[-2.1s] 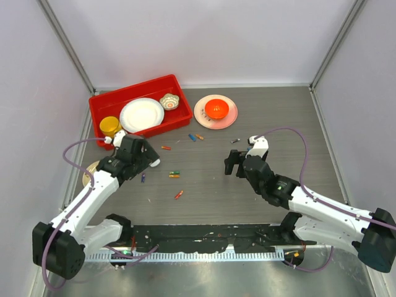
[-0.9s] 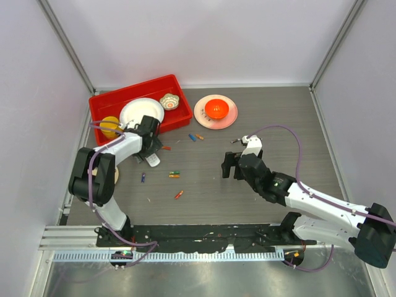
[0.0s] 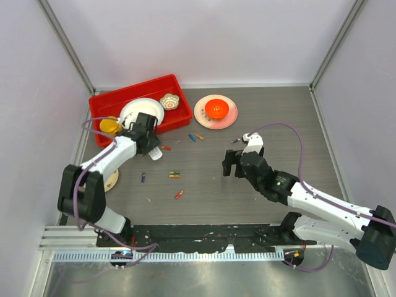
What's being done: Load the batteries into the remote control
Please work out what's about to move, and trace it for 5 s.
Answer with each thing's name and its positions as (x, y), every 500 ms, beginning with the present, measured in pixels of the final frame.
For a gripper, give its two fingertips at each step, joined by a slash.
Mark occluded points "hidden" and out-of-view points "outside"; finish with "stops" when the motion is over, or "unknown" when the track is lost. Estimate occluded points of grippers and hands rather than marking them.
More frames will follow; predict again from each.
white remote control: (149, 144) (190, 162) (204, 166) (209, 166) (212, 166) (214, 165) (215, 165) (215, 165) (216, 165) (217, 166) (219, 164)
robot's left gripper: (148, 151)/(156, 145) (185, 164)/(196, 163) (201, 176)/(209, 176) (208, 166)/(212, 166) (214, 167)/(215, 168) (215, 166)/(216, 167) (216, 166)/(216, 167) (217, 166)/(217, 167) (217, 167)/(218, 168) (218, 168)/(218, 169) (209, 158)/(210, 158)
robot's right gripper: (224, 162)/(245, 160) (232, 161)/(253, 160) (239, 170)/(259, 170) (224, 181)/(239, 178) (215, 184)/(222, 178) (213, 183)/(216, 178) (210, 181)/(212, 178) (210, 182)/(210, 178) (209, 183)/(209, 180) (210, 186)/(210, 182) (214, 183)/(218, 177)

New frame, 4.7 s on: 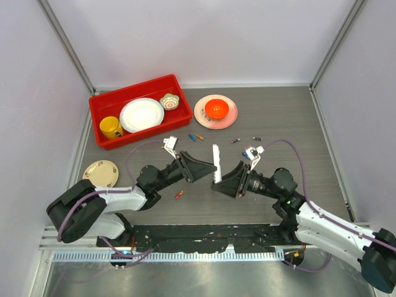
white remote control: (217, 166) (222, 163) (224, 161) (225, 161) (223, 162) (219, 163) (215, 165) (206, 165) (195, 166) (192, 170) (189, 171)
white battery cover: hidden (226, 171) (227, 170) (228, 169) (226, 171) (222, 172) (219, 173) (210, 174) (199, 174) (196, 177) (193, 178)
robot's left gripper: (216, 165)/(216, 166) (204, 150)/(210, 150) (207, 155)/(223, 155) (213, 153)/(227, 152) (220, 156)/(230, 156) (226, 154)/(228, 154) (221, 157)/(224, 157) (208, 154)/(210, 154) (195, 157)/(197, 158) (191, 163)/(194, 163) (189, 164)/(192, 164)
robot's right gripper: (212, 186)/(213, 182) (218, 178)/(224, 172) (225, 175)/(235, 170) (225, 177)/(234, 172) (223, 179)/(233, 174) (223, 180)/(232, 175) (220, 179)/(234, 173) (216, 175)/(229, 171) (218, 176)/(227, 177) (208, 176)/(216, 179) (199, 176)/(202, 181)

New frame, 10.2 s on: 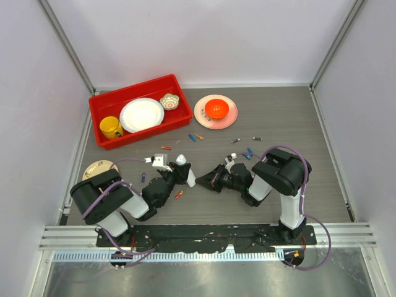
white remote control: (186, 171) (186, 171) (187, 172) (187, 172) (187, 173) (186, 174) (183, 166) (181, 167) (190, 172) (196, 174) (197, 175)
white battery cover: (191, 178) (191, 178) (192, 178) (194, 178) (196, 178) (200, 178) (200, 178) (200, 178) (200, 178) (200, 178) hidden
robot's left gripper: (186, 163)/(189, 164) (186, 164)/(190, 164) (187, 164)/(190, 165) (187, 165)/(190, 165) (187, 166)/(190, 166) (186, 166)/(189, 167) (182, 159)/(185, 160) (181, 157)/(183, 157) (189, 166)/(190, 165) (198, 166)/(199, 165) (199, 167)/(200, 166)
robot's right gripper: (196, 180)/(196, 181) (196, 181)/(196, 181) (198, 180)/(198, 181) (200, 180)/(200, 180) (203, 180)/(203, 180) (209, 181)/(209, 181) (204, 155)/(207, 158) (203, 166)/(212, 165) (203, 179)/(209, 179) (201, 182)/(205, 181) (198, 183)/(199, 183)

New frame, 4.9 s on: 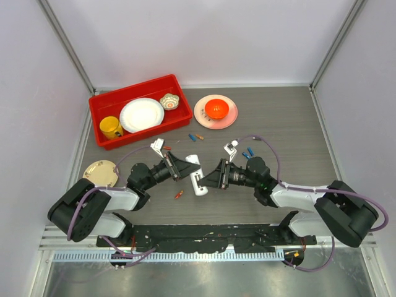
white remote control: (197, 175) (196, 176) (196, 178) (196, 179) (196, 177) (189, 170) (184, 176) (184, 181) stops
robot's left gripper: (199, 167)/(199, 166) (200, 169)/(201, 168) (201, 171)/(202, 170) (202, 172)/(202, 172) (201, 169)/(201, 169) (191, 161)/(192, 161) (187, 167)/(188, 167) (188, 173)/(189, 173) stops
robot's right gripper: (198, 183)/(200, 183) (197, 184)/(198, 184) (198, 185)/(199, 185) (198, 187)/(200, 186) (202, 179)/(208, 175) (233, 155)/(248, 155) (249, 133)/(265, 137) (249, 135)/(264, 138) (250, 136)/(265, 139) (253, 137)/(262, 138) (251, 137)/(261, 140)

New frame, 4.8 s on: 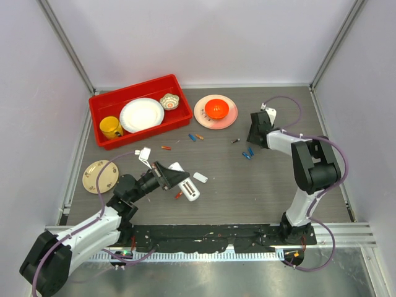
robot's right gripper: (253, 139)/(262, 141) (233, 141)/(243, 143) (219, 164)/(228, 165) (211, 172)/(219, 166) (213, 179)/(220, 172) (211, 171)/(227, 160) (217, 168)/(233, 172) (217, 166)/(229, 171) (218, 168)/(227, 172) (219, 169)/(224, 170) (221, 172)/(227, 172)

